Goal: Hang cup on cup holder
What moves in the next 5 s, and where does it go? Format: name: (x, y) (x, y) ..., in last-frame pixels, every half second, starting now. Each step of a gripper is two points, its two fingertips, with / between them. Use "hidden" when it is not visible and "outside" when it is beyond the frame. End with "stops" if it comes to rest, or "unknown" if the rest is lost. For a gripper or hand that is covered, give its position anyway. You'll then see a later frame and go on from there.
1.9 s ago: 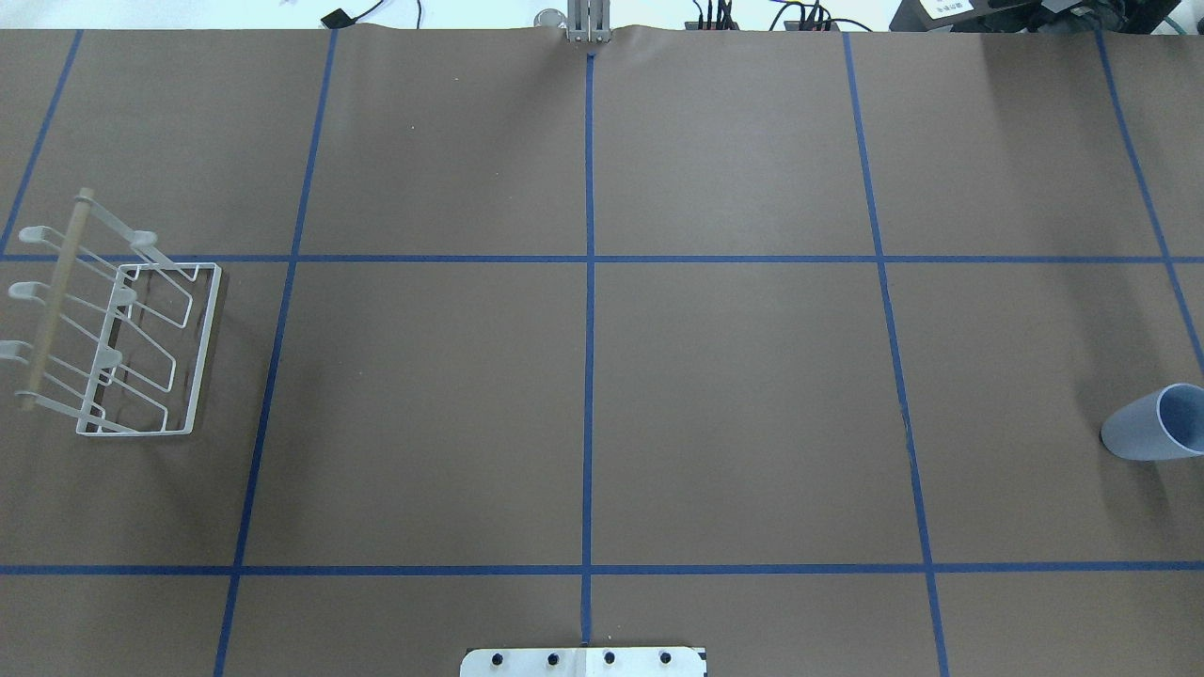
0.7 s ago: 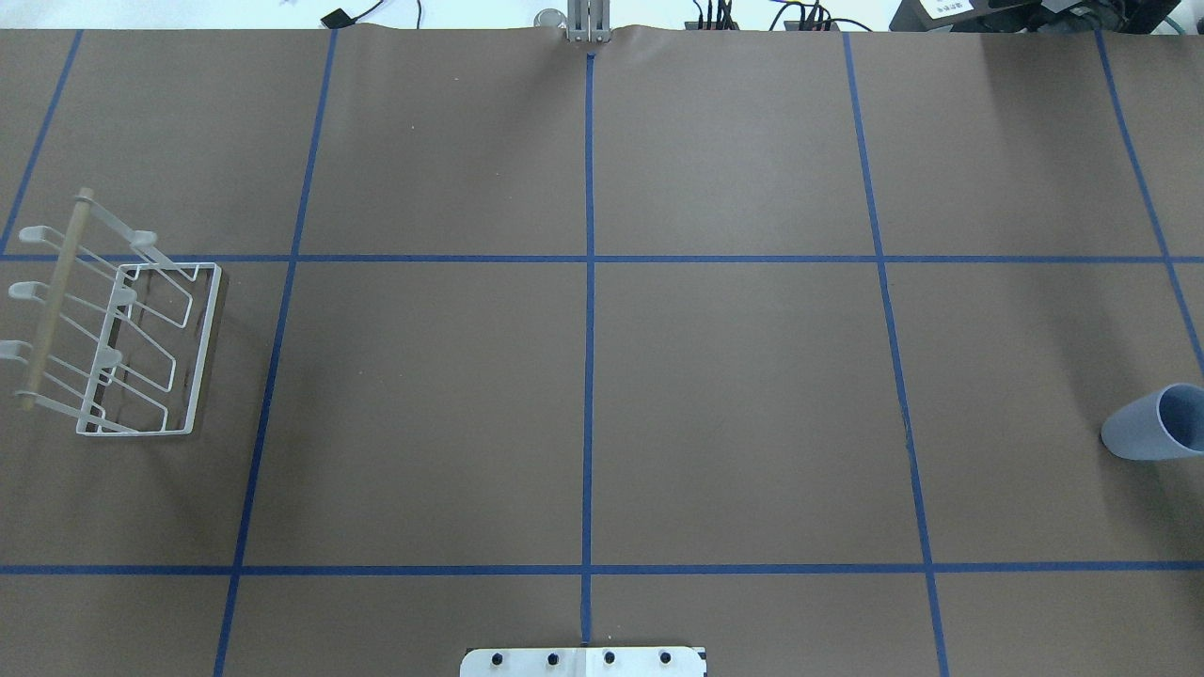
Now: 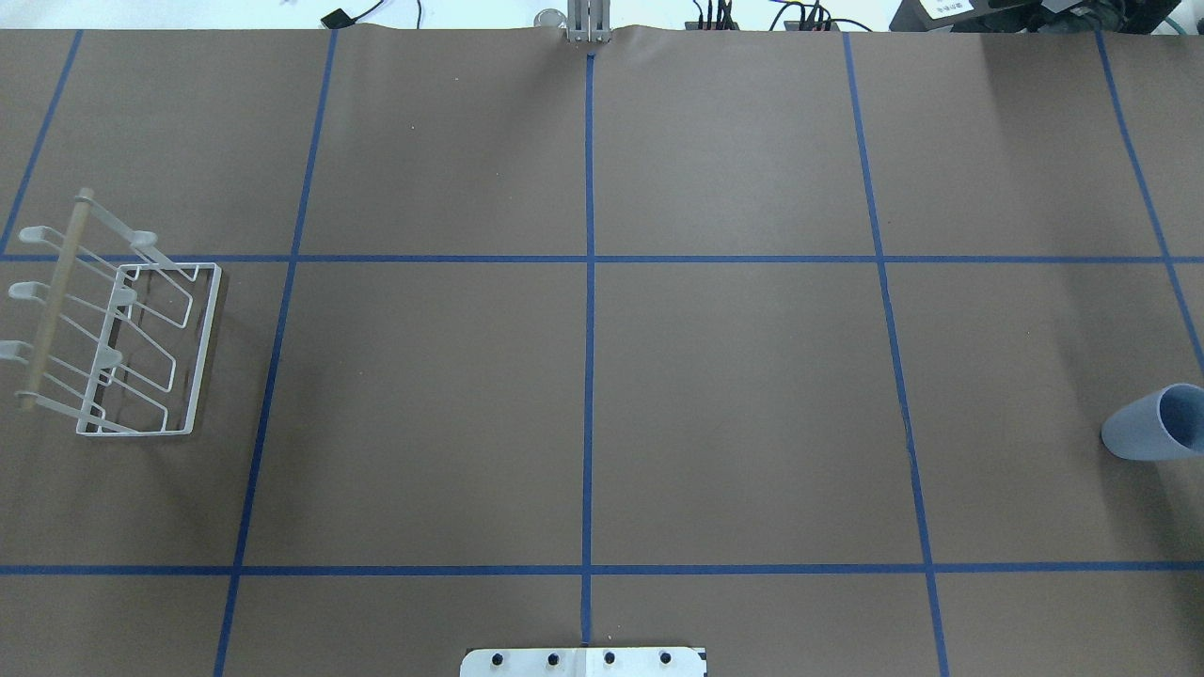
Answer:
light blue cup: (1157, 423) (1157, 423) (1157, 423) (1140, 381) (1095, 275) (1017, 181) (963, 130) (905, 126) (838, 145) (753, 208) (664, 278)
robot's left gripper: outside outside outside outside outside outside outside (106, 129)/(152, 126) (274, 170)/(305, 128) (367, 249)/(393, 183) (438, 291)/(457, 217)
robot's right gripper: outside (1192, 415)/outside (1189, 409)/outside (1176, 379)/(1178, 378) (1133, 259)/(1135, 258) (1054, 160)/(1056, 160) (1006, 118)/(1008, 118) (974, 111)/(975, 112) (889, 144)/(889, 145) (773, 237)/(773, 237) (670, 304)/(670, 304)

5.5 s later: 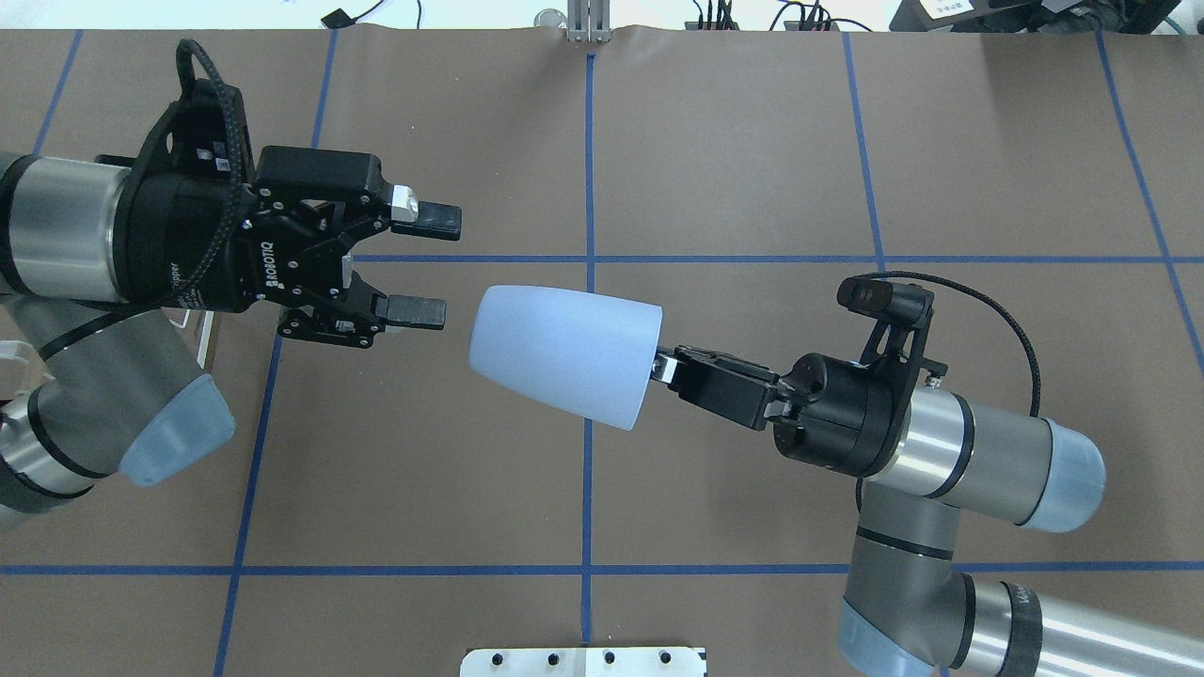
light blue cup: (568, 354) (557, 348) (545, 338) (535, 329) (525, 324) (517, 320) (511, 322) (508, 324) (501, 320) (470, 278) (394, 190)
robot's left gripper: (448, 310)/(461, 227) (452, 324)/(464, 239) (458, 339)/(471, 254) (460, 344)/(474, 259) (460, 343)/(474, 259) (461, 342)/(473, 263) (467, 340)/(479, 269) (470, 339)/(477, 280) (466, 340)/(473, 281) (445, 304)/(447, 243) (373, 216)/(371, 156)
robot's right gripper: (616, 350)/(616, 349) (603, 350)/(603, 349) (594, 336)/(594, 335) (584, 327)/(584, 326) (574, 323)/(574, 323) (569, 325)/(569, 324) (565, 321)/(566, 321) (565, 330)/(567, 326) (631, 345)/(623, 331) (732, 287)/(725, 289) (811, 193)/(836, 212)

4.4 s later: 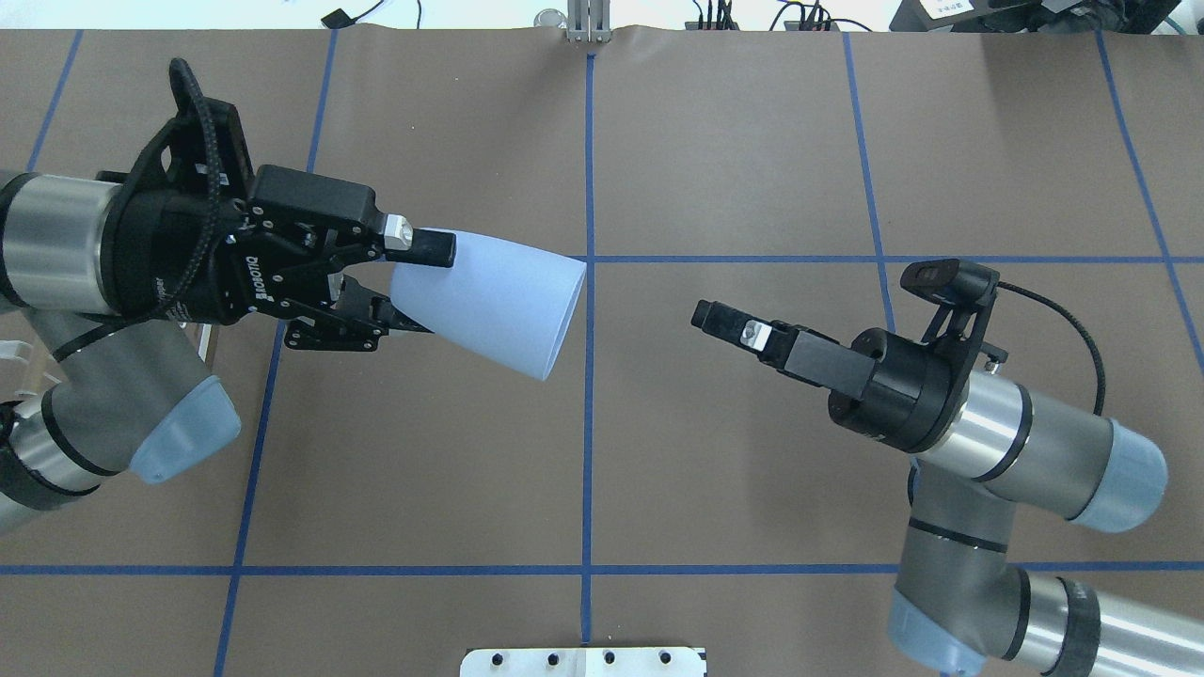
light blue cup: (489, 301) (415, 211) (327, 147) (255, 133) (185, 128) (117, 146) (80, 181) (97, 205) (114, 214) (132, 221) (150, 230)
robot's left gripper: (457, 324)/(461, 265) (393, 231)/(389, 168) (300, 170)/(313, 121) (206, 109)/(232, 71) (143, 119)/(179, 102) (76, 127)/(126, 129) (19, 157)/(85, 171) (39, 185)/(104, 201) (65, 191)/(126, 206) (83, 204)/(142, 219) (105, 208)/(160, 223)
robot's right gripper: (704, 312)/(693, 308) (787, 217)/(804, 231) (911, 156)/(955, 176) (1058, 202)/(1122, 197) (1190, 251)/outside outside stops

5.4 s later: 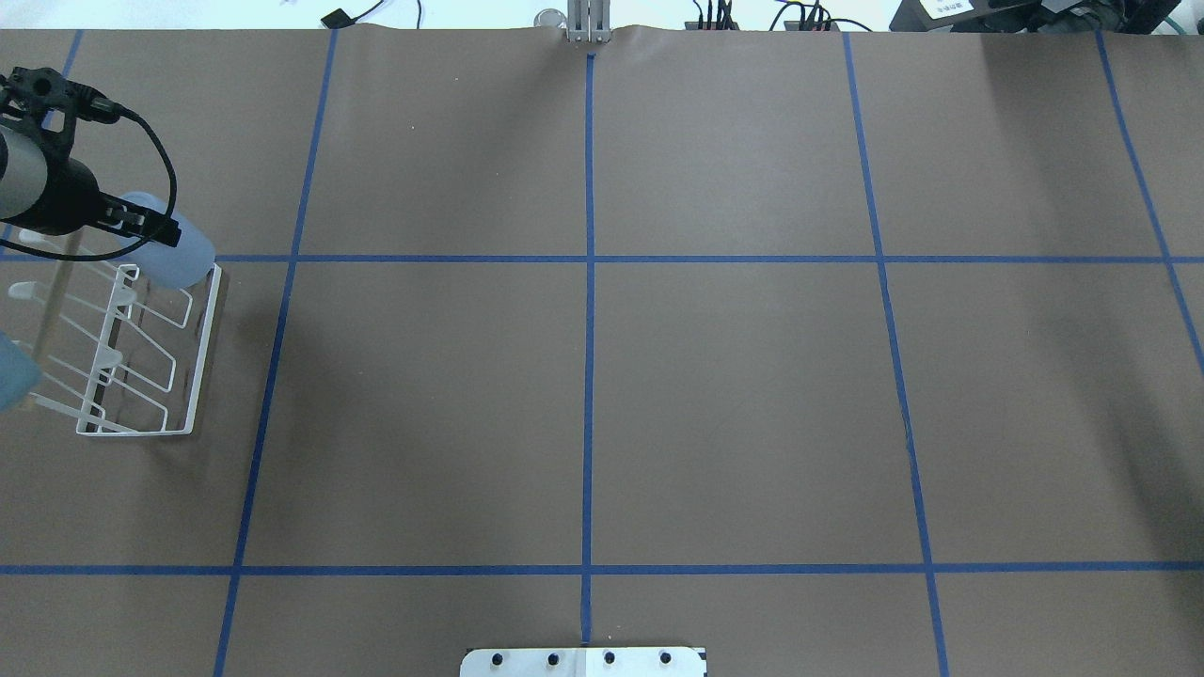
robot's left gripper: (124, 220)/(178, 236) (141, 223)/(193, 238) (139, 212)/(208, 233) (98, 197)/(173, 219) outside/(13, 169) outside outside outside stops

